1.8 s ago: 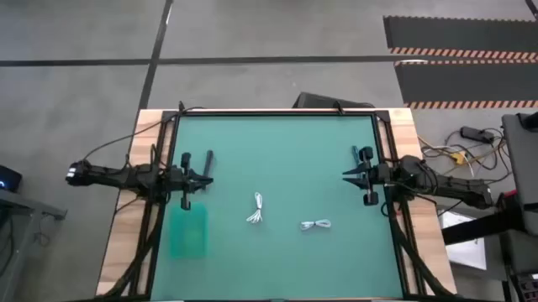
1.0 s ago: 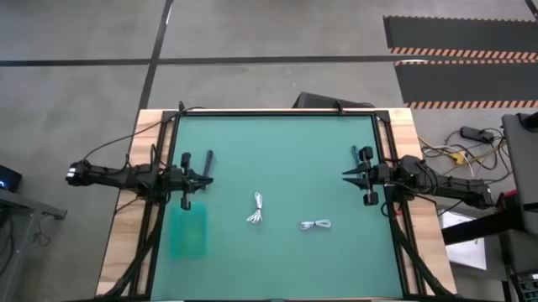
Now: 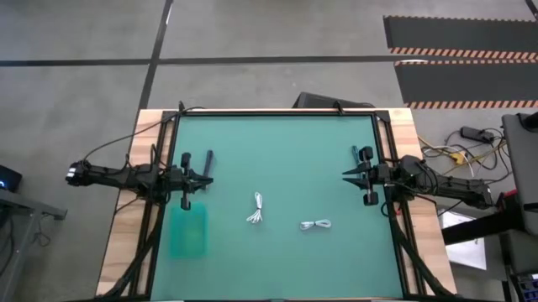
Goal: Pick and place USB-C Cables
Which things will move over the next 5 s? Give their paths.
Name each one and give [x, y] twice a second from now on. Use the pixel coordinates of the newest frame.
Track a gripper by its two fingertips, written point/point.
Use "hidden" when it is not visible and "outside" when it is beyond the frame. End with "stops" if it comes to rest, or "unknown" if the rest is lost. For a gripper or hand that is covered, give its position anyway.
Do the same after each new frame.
robot's left gripper: [214, 181]/[214, 182] [214, 181]/[214, 182] [214, 181]/[214, 182] [208, 172]/[208, 172] [207, 170]/[207, 171] [207, 159]/[207, 159] [212, 151]/[212, 152] [216, 151]/[216, 151] [210, 155]/[210, 155] [204, 170]/[204, 170] [205, 171]/[205, 171]
robot's right gripper: [343, 179]/[342, 177] [343, 179]/[342, 177] [343, 179]/[342, 177] [343, 179]/[342, 177] [347, 175]/[346, 172] [354, 170]/[354, 167] [354, 168]/[354, 165] stops

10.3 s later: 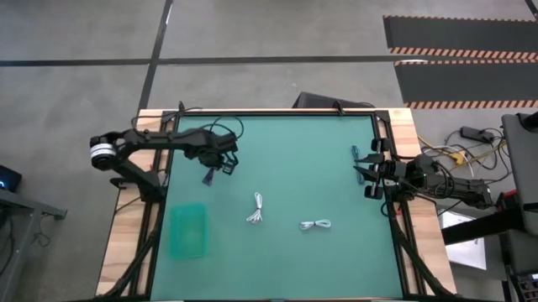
dark blue coiled cable: [213, 167] [217, 172] [218, 197] [204, 225] [191, 235] [187, 235] [185, 235] stops
robot's left gripper: [215, 163]/[216, 164] [220, 165]/[221, 165] [224, 192]/[225, 193] [207, 220]/[208, 220] [190, 231]/[191, 231] [186, 227]/[187, 227] [191, 231]/[192, 232] [187, 228]/[188, 229] stops

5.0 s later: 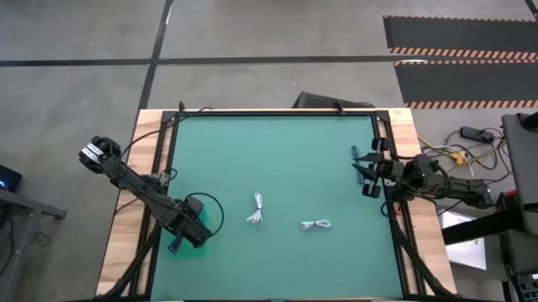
robot's left gripper: [187, 229]/[188, 230] [187, 229]/[188, 230] [188, 230]/[190, 231] [187, 229]/[188, 229] [188, 229]/[189, 229] [187, 229]/[189, 230] [188, 229]/[190, 231] [187, 230]/[189, 232] [184, 233]/[191, 236] [190, 234]/[198, 237] [221, 208]/[224, 215]

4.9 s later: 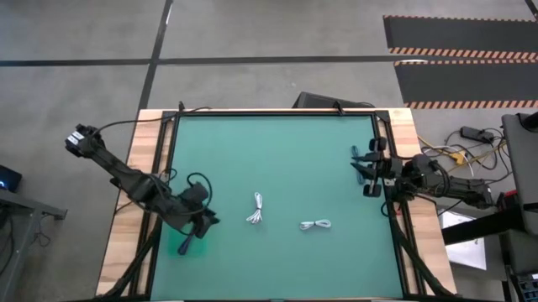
robot's left gripper: [216, 214]/[220, 220] [228, 185]/[232, 193] [249, 174]/[254, 183] [252, 167]/[257, 176] stops
robot's right gripper: [350, 162]/[350, 159] [346, 159]/[346, 156] [339, 158]/[339, 155] [330, 157]/[330, 154] [321, 160]/[321, 158] [322, 166]/[323, 164] [337, 160]/[339, 159] [351, 158]/[353, 157] [348, 159]/[352, 157] [346, 162]/[352, 159] [346, 162]/[348, 161]

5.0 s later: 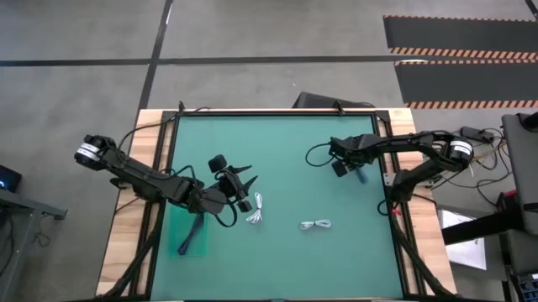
teal coiled cable: [356, 166] [339, 164] [322, 161] [307, 161] [298, 171] [295, 180] [295, 184] stops
robot's left gripper: [252, 166]/[257, 175] [252, 167]/[257, 175] [257, 172]/[261, 181] [259, 172]/[263, 180] [267, 175]/[271, 184] [280, 176]/[284, 185] [290, 180]/[292, 189] [294, 179]/[297, 188] [297, 177]/[299, 186] [300, 182]/[300, 183] [300, 183]/[300, 183]
robot's right gripper: [346, 162]/[348, 161] [346, 158]/[346, 158] [322, 151]/[322, 151] [301, 159]/[301, 159] [294, 168]/[294, 167] [292, 180]/[292, 180] [294, 184]/[294, 183] [293, 184]/[293, 183] [293, 184]/[293, 184] [293, 184]/[293, 184] [293, 186]/[292, 180]

